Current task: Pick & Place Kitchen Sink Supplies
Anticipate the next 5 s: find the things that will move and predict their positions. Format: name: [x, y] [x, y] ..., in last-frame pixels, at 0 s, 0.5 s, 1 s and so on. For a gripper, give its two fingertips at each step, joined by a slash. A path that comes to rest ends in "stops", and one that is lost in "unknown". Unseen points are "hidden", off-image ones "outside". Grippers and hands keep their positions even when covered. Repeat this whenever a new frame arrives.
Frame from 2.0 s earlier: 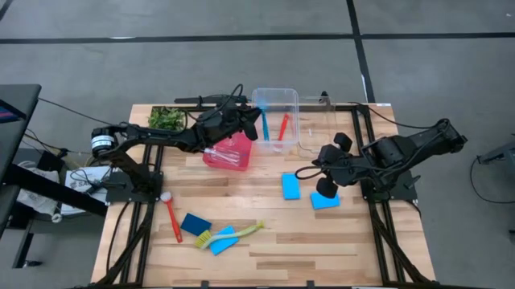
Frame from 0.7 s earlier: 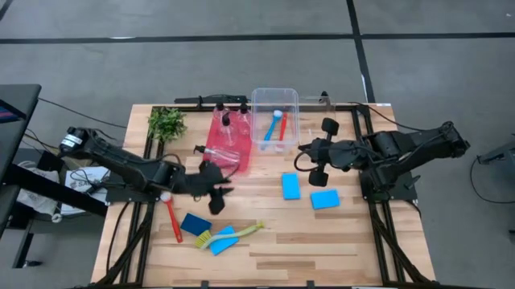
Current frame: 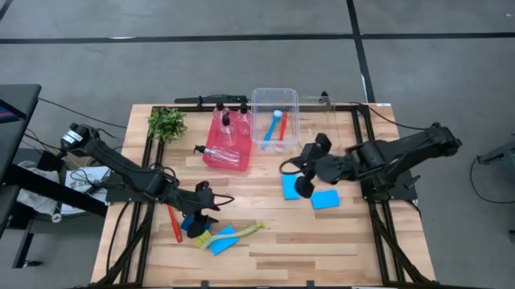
yellow-green dish brush: [226, 236] [226, 236] [227, 236] [227, 235] [230, 226] [231, 220] [231, 220] [231, 219] [235, 211] [237, 189] [258, 153]
dark blue sponge: [196, 225] [196, 225] [196, 225] [196, 225] [194, 217] [193, 212] stops
light blue sponge: [223, 240] [223, 240] [223, 239] [224, 239] [224, 228] [223, 222] stops
left gripper: [219, 222]/[220, 210] [222, 228]/[223, 216] [225, 235]/[227, 223] [228, 239]/[230, 229] [238, 223]/[238, 218] [245, 214]/[244, 209] [243, 218]/[243, 213] [239, 222]/[240, 219] [246, 215]/[246, 209] [249, 190]/[248, 184] [267, 154]/[265, 149]
right gripper: [289, 163]/[290, 160] [287, 170]/[288, 167] [285, 177]/[286, 174] [283, 182]/[284, 179] [283, 182]/[284, 179] [283, 182]/[284, 179] [283, 183]/[284, 179] [283, 183]/[284, 180] [283, 183]/[284, 180] [282, 189]/[282, 187] [297, 178]/[298, 176]

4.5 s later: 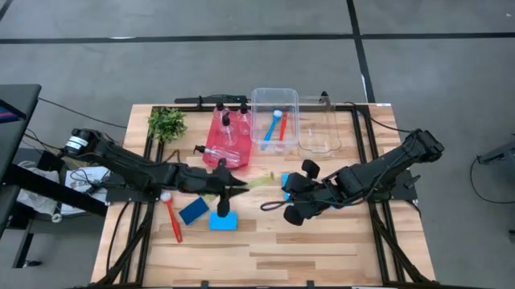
yellow-green dish brush: [237, 189] [258, 153] [278, 117] [284, 104] [281, 106] [278, 108] [281, 123] [283, 137] stops
left gripper: [249, 190]/[248, 184] [267, 154]/[265, 149] [284, 119]/[281, 114] [292, 100]/[288, 95] [293, 93]/[288, 88] [294, 86]/[288, 80] [284, 103]/[279, 95] [274, 120]/[271, 109] [240, 165]/[237, 156] [213, 177]/[212, 167] [196, 188]/[198, 177]
right gripper: [282, 189]/[282, 187] [297, 178]/[298, 176] [312, 167]/[313, 164] [321, 158]/[321, 156] [325, 151]/[326, 149] [330, 144]/[330, 142] [330, 144]/[330, 142] [330, 144]/[330, 142] [326, 144]/[326, 142] [321, 145]/[321, 143] [308, 141]/[309, 139]

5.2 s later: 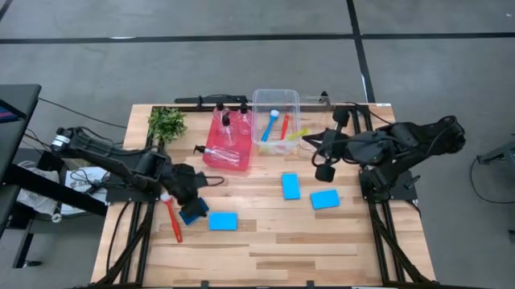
red dish brush: [171, 216] [171, 216] [171, 216] [171, 216] [170, 218] [172, 221] [176, 222] [176, 223] [176, 223] [180, 224] [191, 224]
dark blue sponge: [194, 211] [194, 211] [194, 211] [194, 211] [194, 211] [199, 208] [209, 203] [213, 197] stops
left gripper: [190, 193]/[193, 182] [168, 211]/[177, 203] [166, 216]/[177, 210] [164, 221]/[178, 217] [166, 225]/[179, 222] [174, 224]/[186, 219] [187, 223]/[196, 213] [194, 223]/[202, 213] [172, 227]/[184, 222] [177, 228]/[185, 223] [189, 226]/[193, 221]
right gripper: [302, 139]/[303, 136] [279, 165]/[280, 163] [271, 190]/[271, 187] [271, 196]/[272, 194] [271, 197]/[272, 194] [271, 197]/[272, 195] [271, 199]/[272, 197] [272, 199]/[273, 197] [273, 201]/[273, 198] [273, 209]/[274, 206] [276, 213]/[276, 210]

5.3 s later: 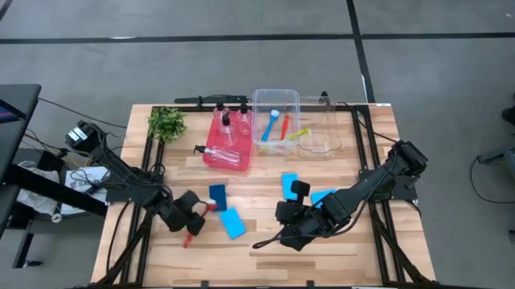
red dish brush: [200, 222] [212, 213] [224, 203] [235, 192] [246, 177] [256, 163] [267, 141] [275, 108] [269, 109] [266, 122] [269, 124]
left gripper: [198, 224]/[201, 219] [213, 215]/[214, 209] [227, 205]/[228, 200] [239, 196]/[238, 190] [239, 186]/[238, 178] [238, 176]/[238, 167] [238, 166]/[238, 156] [239, 156]/[237, 147] [239, 154]/[237, 146] [239, 160]/[238, 152] [234, 183]/[232, 173]
right gripper: [277, 214]/[278, 211] [261, 206]/[262, 201] [245, 198]/[246, 190] [233, 188]/[235, 179] [242, 174]/[243, 167] [250, 160]/[251, 155] [260, 138]/[261, 134] [269, 101]/[271, 97] [267, 102]/[273, 94] [277, 109]/[286, 94] [300, 132]/[304, 118]

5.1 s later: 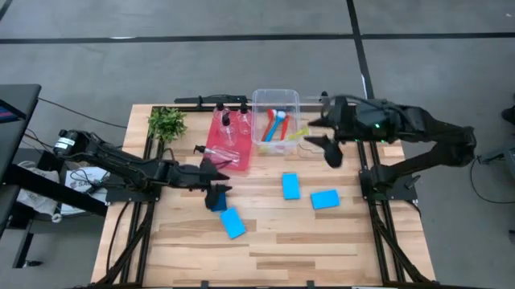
light blue sponge: [325, 199] [325, 199] [325, 199] [319, 201] [312, 204] [306, 206] [296, 207] [277, 206] stops
left gripper: [233, 188]/[231, 177] [220, 197]/[221, 186] [221, 197]/[222, 187] [222, 197]/[223, 186] stops
right gripper: [304, 138]/[307, 124] [303, 177]/[305, 162] [315, 193]/[315, 177] [312, 199]/[312, 184] [309, 205]/[308, 192] [306, 210]/[304, 200] [297, 210]/[296, 199] [293, 197]/[293, 185] [287, 197]/[288, 181] [285, 198]/[286, 190] [290, 197]/[291, 193]

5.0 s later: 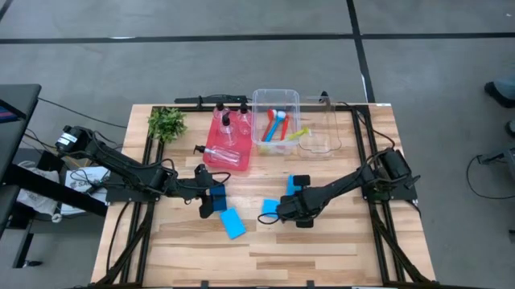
light blue sponge: [295, 188] [306, 179] [317, 169] [337, 133] [351, 113] [328, 109] [318, 113] [318, 123] [312, 142] stops
left gripper: [225, 196]/[224, 185] [225, 196]/[224, 185] [225, 196]/[224, 185] [227, 192]/[223, 181] [228, 188]/[223, 177] stops
right gripper: [290, 197]/[291, 193] [304, 187]/[306, 183] [319, 177]/[320, 173] [335, 140]/[339, 136] [348, 118]/[352, 115] [322, 120]/[332, 112] [313, 125]/[323, 116] [315, 132]/[321, 123] [315, 143]/[316, 129] [319, 144]/[321, 128] [298, 174]/[299, 160]

